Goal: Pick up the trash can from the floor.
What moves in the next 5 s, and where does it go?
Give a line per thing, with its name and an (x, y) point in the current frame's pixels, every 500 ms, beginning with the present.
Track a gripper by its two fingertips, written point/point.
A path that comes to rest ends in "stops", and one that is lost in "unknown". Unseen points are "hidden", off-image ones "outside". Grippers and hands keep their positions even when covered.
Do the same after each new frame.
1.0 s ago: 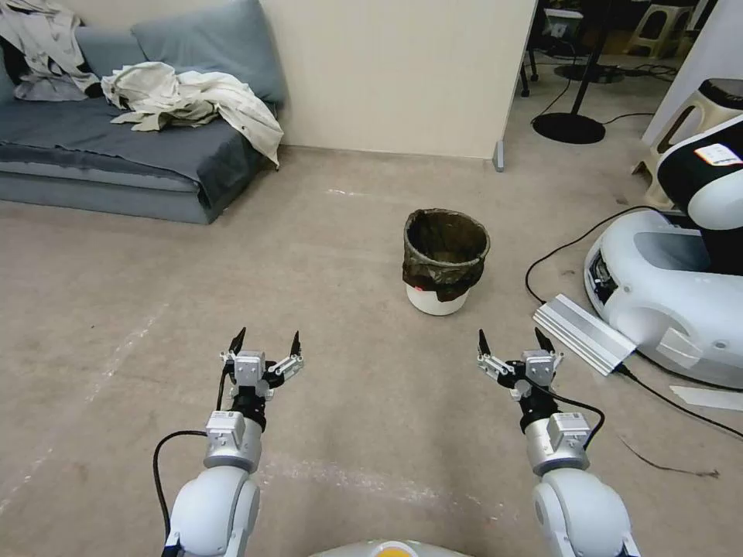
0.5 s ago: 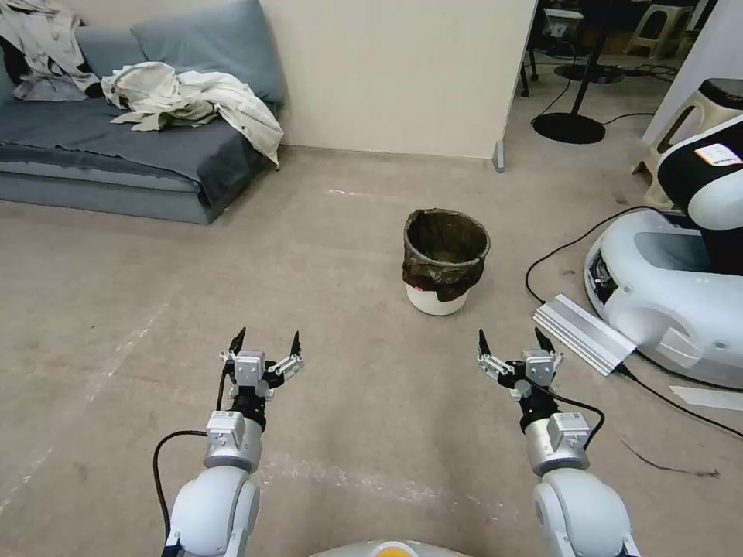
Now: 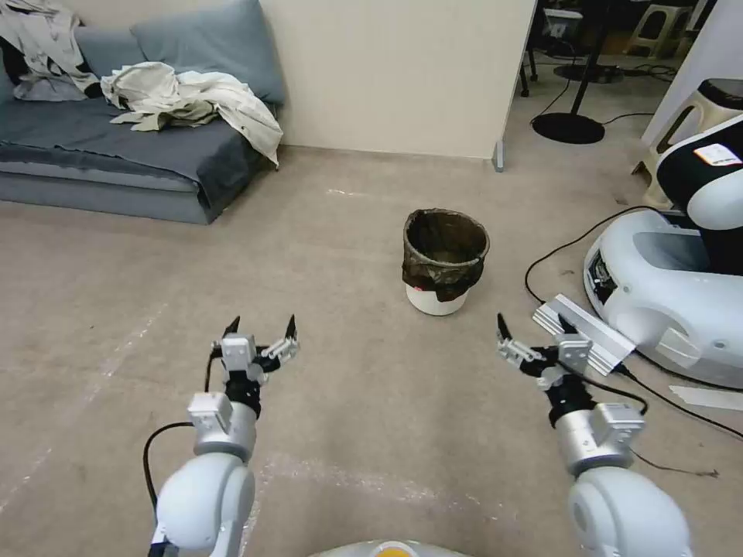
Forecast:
white trash can with dark liner: (445, 261) (445, 261) (430, 259) (373, 258) (341, 259) (339, 270) (337, 294) (333, 325) (332, 347) stops
robot's left gripper: (240, 315)/(294, 312) (219, 309)/(276, 305) (225, 311)/(280, 307) (227, 312)/(282, 308) (226, 310)/(281, 307) (224, 308)/(279, 304) (225, 307)/(279, 303) (228, 306)/(281, 302) (230, 303)/(283, 299) (247, 290)/(297, 287) (258, 289)/(305, 286)

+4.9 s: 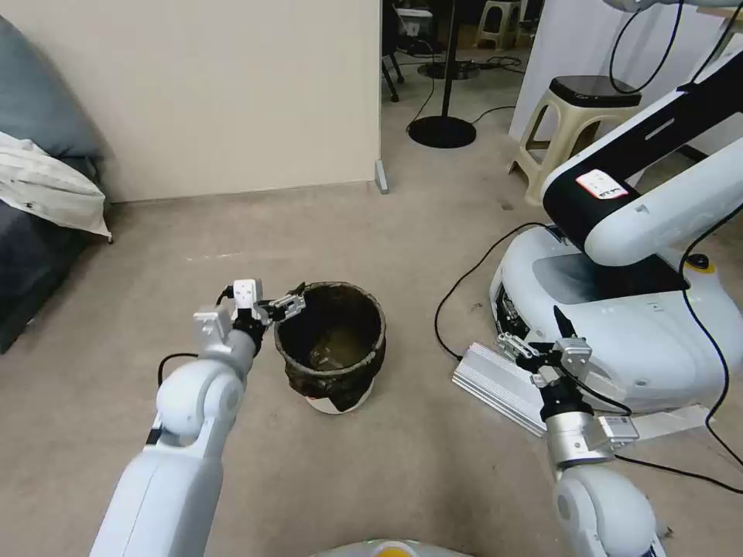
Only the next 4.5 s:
white trash can with dark liner: (332, 347) (332, 347) (332, 347) (331, 347) (329, 347) (329, 360) (330, 360) (320, 347) (309, 332) (297, 317)
robot's left gripper: (257, 289)/(305, 287) (260, 277)/(305, 275) (255, 315)/(298, 313) (263, 334)/(305, 336) (271, 338)/(312, 341) (277, 342)/(304, 344) (280, 338)/(291, 338) (276, 326)/(277, 326) (263, 305)/(264, 305) (243, 297)/(244, 297)

